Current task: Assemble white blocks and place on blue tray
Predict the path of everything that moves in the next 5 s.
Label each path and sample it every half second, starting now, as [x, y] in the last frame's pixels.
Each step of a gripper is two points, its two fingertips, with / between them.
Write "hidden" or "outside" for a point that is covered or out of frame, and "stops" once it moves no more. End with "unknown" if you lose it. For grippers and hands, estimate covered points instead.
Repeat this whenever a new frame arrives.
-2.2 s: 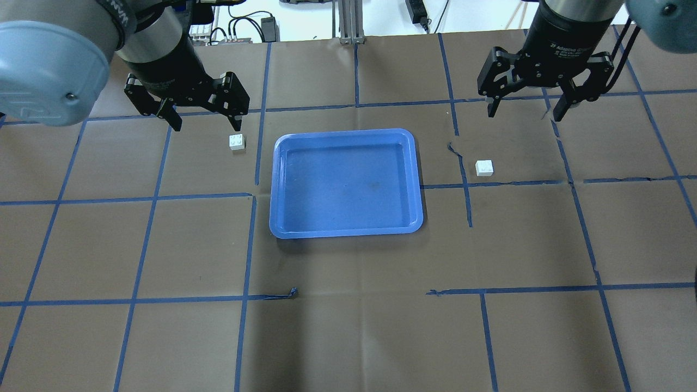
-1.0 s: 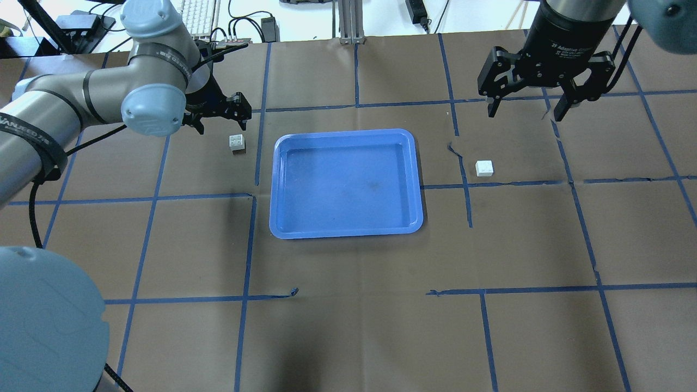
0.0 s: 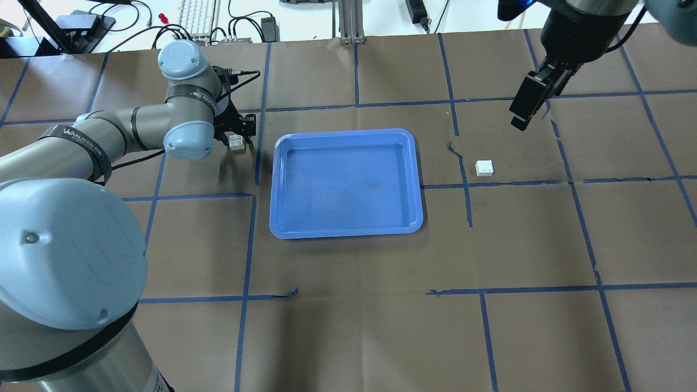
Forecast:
small white block: [236, 143] [234, 137] [267, 147] [304, 167] hidden hidden hidden hidden [341, 188] stops
small white block: [484, 168] [484, 168] [484, 168] [484, 168] [484, 168] [484, 168] [484, 168] [484, 168] [483, 165] [479, 156] [475, 144]
robot's left gripper: [227, 142]/[250, 140] [229, 136]/[242, 135] [261, 144]/[275, 146] [309, 165]/[319, 174] [326, 173]/[328, 186] [344, 179]/[344, 192] [346, 182]/[346, 194] [345, 183]/[344, 195] [344, 179]/[343, 199] [340, 155]/[338, 191] [319, 131]/[317, 173]
robot's right gripper: [518, 126]/[551, 95] [544, 130]/[544, 88] [533, 154]/[525, 115] [507, 177]/[501, 141] [489, 182]/[484, 148] [486, 185]/[482, 152] [492, 181]/[489, 153] [491, 179]/[488, 154] [486, 174]/[484, 156] [485, 168]/[484, 155] [476, 153]/[475, 139]

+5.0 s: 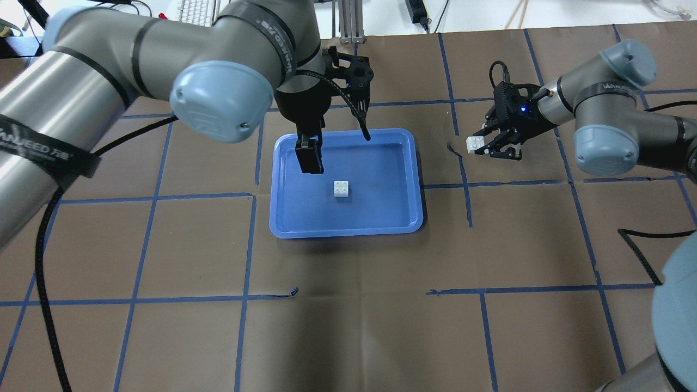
small white block: [475, 144] [421, 151] [380, 162] [366, 173] [361, 180] [358, 183] [355, 186] stops
robot's left gripper: [319, 131]/[317, 173] [256, 119]/[268, 164] [188, 115]/[232, 138] [157, 115]/[213, 120] [155, 102]/[212, 105] [146, 98]/[203, 100] [140, 97]/[197, 99] stops
robot's right gripper: [476, 153]/[475, 139] [423, 159]/[421, 145] [379, 168]/[379, 154] [368, 179]/[368, 166] [363, 188]/[362, 175] [358, 192]/[357, 179] stops

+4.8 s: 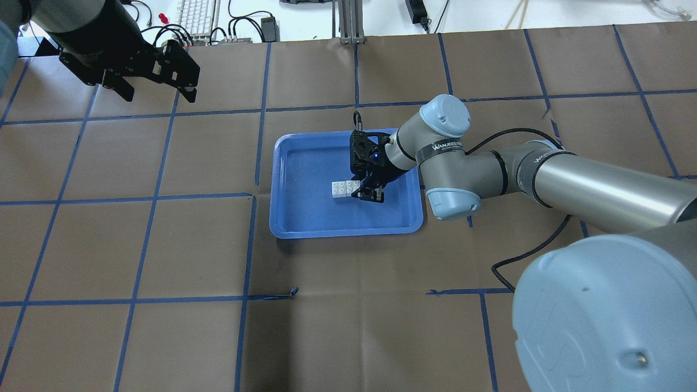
robot's right gripper: [355, 195]/[355, 182] [355, 194]/[355, 181] [355, 194]/[355, 182] [356, 195]/[356, 182] [355, 195]/[355, 182] [355, 196]/[355, 180] [356, 197]/[356, 171] [364, 176]/[368, 142] [394, 159]/[413, 128] [434, 140]/[473, 121] [488, 136]/[542, 126]

